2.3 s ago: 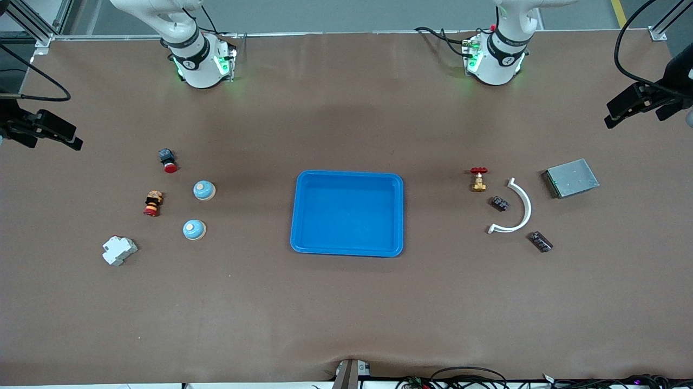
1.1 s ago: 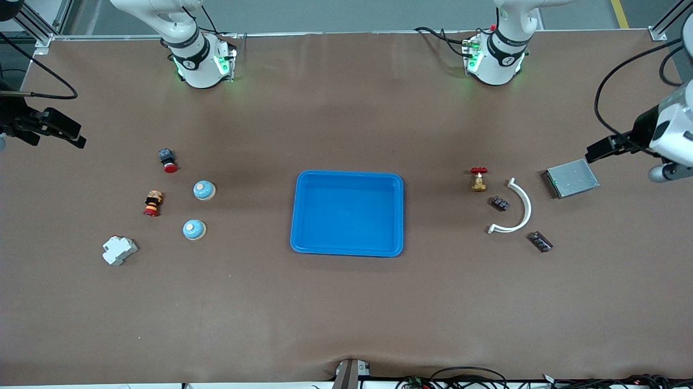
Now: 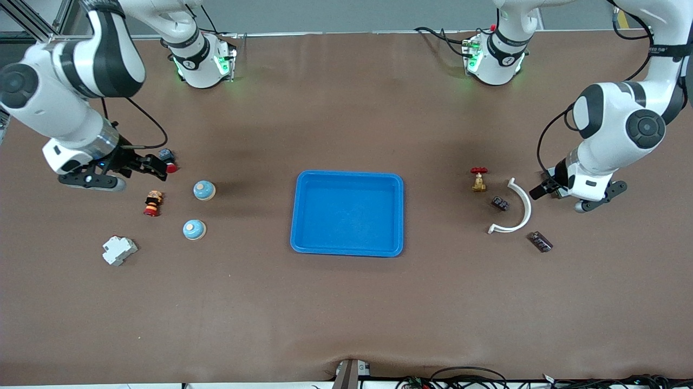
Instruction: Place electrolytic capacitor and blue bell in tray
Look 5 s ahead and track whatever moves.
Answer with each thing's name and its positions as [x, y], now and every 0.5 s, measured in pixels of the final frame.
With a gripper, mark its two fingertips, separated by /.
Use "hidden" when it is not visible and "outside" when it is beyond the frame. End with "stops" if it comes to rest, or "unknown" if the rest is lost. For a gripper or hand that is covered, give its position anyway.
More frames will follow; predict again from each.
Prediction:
blue bell: [204, 190] [204, 190] [204, 190] [204, 190] [204, 190] [204, 190] [204, 191] [212, 193] [234, 191] [269, 186] [300, 191]
small black capacitor: [499, 203] [499, 203] [499, 203] [499, 203] [500, 206] [492, 211] [431, 208] [385, 203] stops
robot's left gripper: [534, 196]/[558, 182] [510, 203]/[528, 188] [499, 209]/[512, 196] [493, 206]/[501, 198] [494, 205]/[500, 199] [487, 214]/[494, 207] [427, 209]/[433, 201] [380, 200]/[386, 192] [375, 201]/[382, 191] [399, 226]/[414, 201] [493, 248]/[509, 225]
robot's right gripper: [131, 175]/[164, 178] [155, 183]/[184, 186] [175, 196]/[202, 198] [192, 196]/[218, 198] [192, 196]/[219, 197] [192, 195]/[218, 195] [195, 195]/[217, 194] [199, 195]/[218, 195] [226, 191]/[246, 193] [260, 186]/[279, 190] [291, 189]/[310, 195]

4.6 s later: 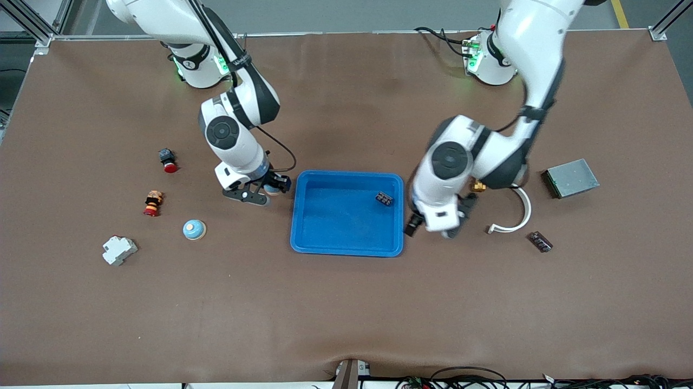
blue bell: [273, 186] [303, 191] [314, 196] [322, 198] stops
larger dark cylindrical capacitor: [540, 241] hidden hidden [540, 241] [538, 243] [533, 246] [493, 242] [435, 234] [398, 229] [389, 229] [380, 229]
robot's left gripper: [409, 229]/[425, 203] [501, 249]/[517, 226] [534, 249]/[549, 228] [537, 248]/[550, 231] [541, 246]/[548, 237] [533, 251]/[539, 243] [504, 251]/[511, 242] [434, 236]/[441, 227] [390, 228]/[397, 220] [379, 230]/[386, 222] [379, 232]/[386, 224]
robot's right gripper: [264, 186]/[283, 190] [295, 189]/[313, 195] [308, 194]/[326, 201] [314, 194]/[332, 202] [315, 192]/[338, 204] [297, 193]/[325, 202] [244, 213]/[276, 219] [195, 228]/[227, 229] [175, 228]/[206, 226] [160, 232]/[190, 229] [165, 229]/[194, 227]

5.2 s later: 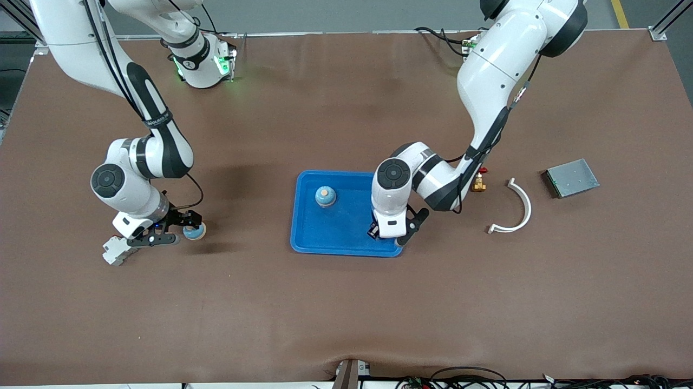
blue bell: [194, 229] [194, 229] [194, 229] [196, 230] [197, 231] [211, 232] [235, 235] [259, 237] [289, 231] [307, 227] [312, 226]
robot's left gripper: [379, 235]/[389, 223] [386, 252]/[405, 230] [460, 256]/[487, 234] [519, 228]/[554, 209] [558, 195]/[597, 179] [567, 188]/[608, 174] [585, 176]/[629, 165] [585, 168]/[630, 158] [586, 162]/[632, 153] [589, 160]/[635, 150] [600, 154]/[647, 147]
robot's right gripper: [168, 229]/[196, 227] [174, 231]/[202, 228] [183, 230]/[210, 227] [186, 230]/[213, 227] [187, 233]/[206, 230] [201, 235]/[221, 235] [231, 235]/[252, 237] [251, 235]/[271, 238] [283, 224]/[302, 230] [303, 219]/[321, 227] [313, 219]/[330, 226]

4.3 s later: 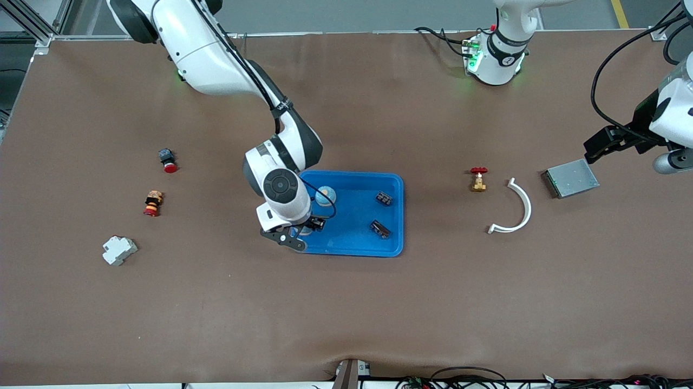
blue bell: [305, 227] [310, 227] [315, 226] [319, 226] stops
robot's left gripper: [589, 160]/[635, 150] [594, 157]/[640, 147] [609, 153]/[657, 148] [614, 153]/[661, 146] [616, 152]/[663, 145] [615, 151]/[662, 144] [613, 150]/[661, 143] [612, 149]/[659, 143] [607, 149]/[654, 143] [597, 145]/[644, 141] [600, 133]/[648, 128]
robot's right gripper: [296, 220]/[315, 227] [309, 218]/[326, 226] [315, 219]/[332, 227] [314, 221]/[331, 228] [312, 222]/[330, 229] [310, 219]/[335, 229] [312, 208]/[339, 218] [279, 216]/[310, 223] [215, 223]/[250, 226] [146, 226]/[184, 224] [83, 202]/[123, 202]

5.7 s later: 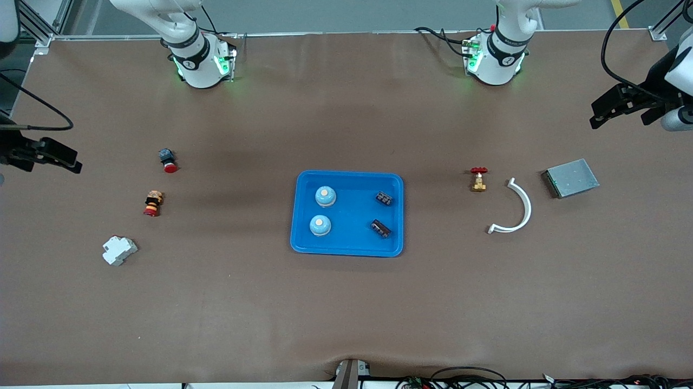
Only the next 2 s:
robot's right gripper: [36, 168]/[80, 170] [24, 154]/[69, 156] [19, 150]/[64, 153] [32, 149]/[75, 151] [37, 150]/[79, 152]

